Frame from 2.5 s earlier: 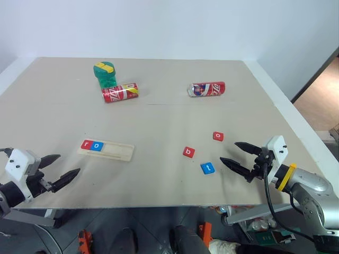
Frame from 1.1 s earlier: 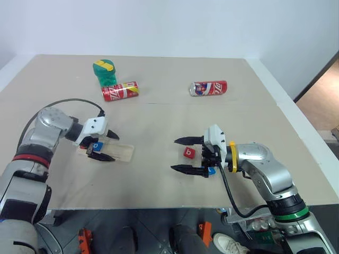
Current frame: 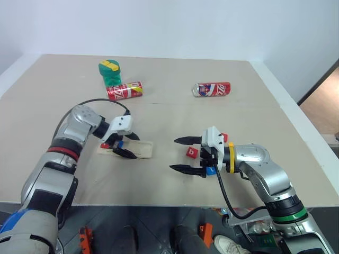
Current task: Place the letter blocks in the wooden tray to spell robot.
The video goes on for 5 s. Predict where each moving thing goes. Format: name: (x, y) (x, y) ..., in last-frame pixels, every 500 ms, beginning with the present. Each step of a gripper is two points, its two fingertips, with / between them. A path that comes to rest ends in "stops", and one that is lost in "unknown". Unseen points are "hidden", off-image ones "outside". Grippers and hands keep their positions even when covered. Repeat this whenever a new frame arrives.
wooden tray: (126, 148) (149, 149) (158, 151) (158, 151) (157, 152) (157, 151) (156, 151) stops
red letter r block: (106, 144) (129, 146) (138, 148) stops
blue letter o block: (118, 144) (139, 146) (148, 148) stops
red letter b block: (192, 152) (194, 153) (194, 152) (193, 152) (191, 152) (191, 151) (186, 146) (175, 134) (158, 150) (156, 149) (155, 147)
left gripper: (140, 140)/(137, 158) (161, 141)/(161, 158) (167, 141)/(169, 161) (161, 140)/(166, 161) (155, 139)/(163, 161) (145, 143)/(158, 164) (138, 147)/(155, 166) (130, 149)/(148, 165) (124, 147)/(143, 161) (124, 148)/(144, 163) (129, 148)/(147, 166)
right gripper: (174, 141)/(169, 166) (174, 138)/(169, 162) (179, 138)/(173, 161) (188, 140)/(179, 159) (196, 141)/(185, 158) (197, 144)/(185, 159) (191, 139)/(181, 151) (177, 130)/(172, 139) (158, 145)/(156, 156) (155, 142)/(153, 155) (170, 133)/(163, 151)

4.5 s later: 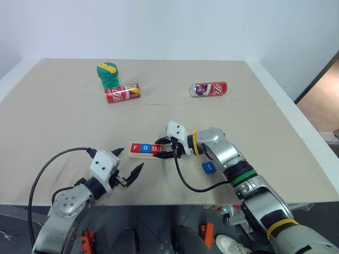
red letter o block: (220, 137) hidden (221, 136) (216, 137) (204, 143) (198, 146) (198, 147) (199, 147) (198, 147) (192, 144) (191, 143)
left gripper: (124, 148)/(144, 163) (129, 148)/(147, 166) (139, 154)/(153, 176) (143, 153)/(156, 176) (143, 154)/(156, 177) (146, 155)/(158, 179) (151, 155)/(163, 179) (147, 155)/(162, 176) (145, 157)/(159, 178) (145, 159)/(158, 181) (144, 159)/(158, 181)
right gripper: (155, 142)/(153, 155) (170, 133)/(163, 151) (220, 121)/(205, 130) (215, 131)/(205, 137) (203, 136)/(195, 142) (196, 136)/(191, 147) (194, 135)/(191, 152) (194, 138)/(192, 155) (200, 141)/(195, 155) (200, 146)/(197, 151) (199, 147)/(195, 153)

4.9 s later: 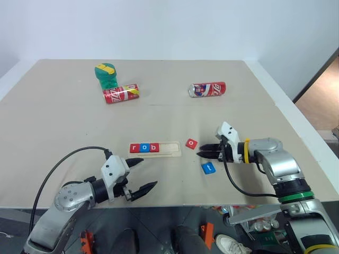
red letter o block: (191, 143) (191, 143) (191, 144) (184, 145) (167, 146) (164, 146) stops
left gripper: (144, 159)/(158, 182) (144, 157)/(158, 179) (143, 157)/(158, 178) (140, 154)/(155, 174) (134, 148)/(152, 163) (133, 147)/(151, 161) (133, 147)/(151, 162) (133, 147)/(152, 162) (133, 147)/(153, 162) (135, 144)/(154, 159) (135, 144)/(154, 159)
right gripper: (199, 148)/(196, 153) (198, 141)/(190, 153) (196, 140)/(187, 150) (187, 142)/(182, 150) (170, 141)/(167, 152) (165, 140)/(163, 151) (164, 141)/(162, 153) (164, 141)/(162, 153) (164, 141)/(162, 151) (163, 140)/(162, 151) (165, 138)/(163, 152)

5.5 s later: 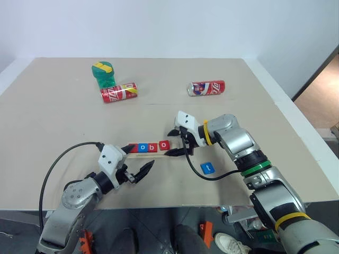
blue letter t block: (208, 168) (208, 168) (208, 168) (208, 168) (208, 168) (208, 168) (205, 171) (205, 175) (178, 143) (173, 143) (172, 144)
left gripper: (135, 145)/(155, 160) (135, 146)/(154, 161) (135, 147)/(154, 162) (139, 150)/(157, 167) (144, 154)/(160, 174) (149, 158)/(163, 180) (148, 158)/(162, 180) (145, 159)/(159, 181) (139, 143)/(158, 160) (137, 143)/(157, 157) (138, 144)/(158, 160)
right gripper: (167, 135)/(164, 154) (171, 130)/(169, 141) (174, 137)/(176, 140) (182, 139)/(183, 147) (193, 142)/(193, 157) (203, 144)/(203, 167) (202, 159)/(203, 177) (201, 168)/(199, 180) (174, 138)/(173, 149) (168, 138)/(168, 149) (167, 137)/(167, 148)

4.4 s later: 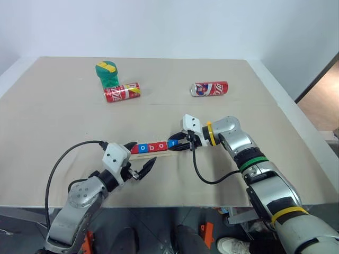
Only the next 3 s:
left gripper: (137, 142)/(157, 157) (138, 144)/(158, 159) (132, 142)/(151, 157) (129, 141)/(147, 156) (130, 142)/(148, 157) (132, 143)/(149, 158) (133, 144)/(150, 159)
right gripper: (168, 139)/(168, 149) (167, 137)/(167, 148) (177, 126)/(171, 138) (179, 126)/(175, 133) (176, 133)/(175, 135) (175, 135)/(174, 137) (174, 138)/(174, 139)

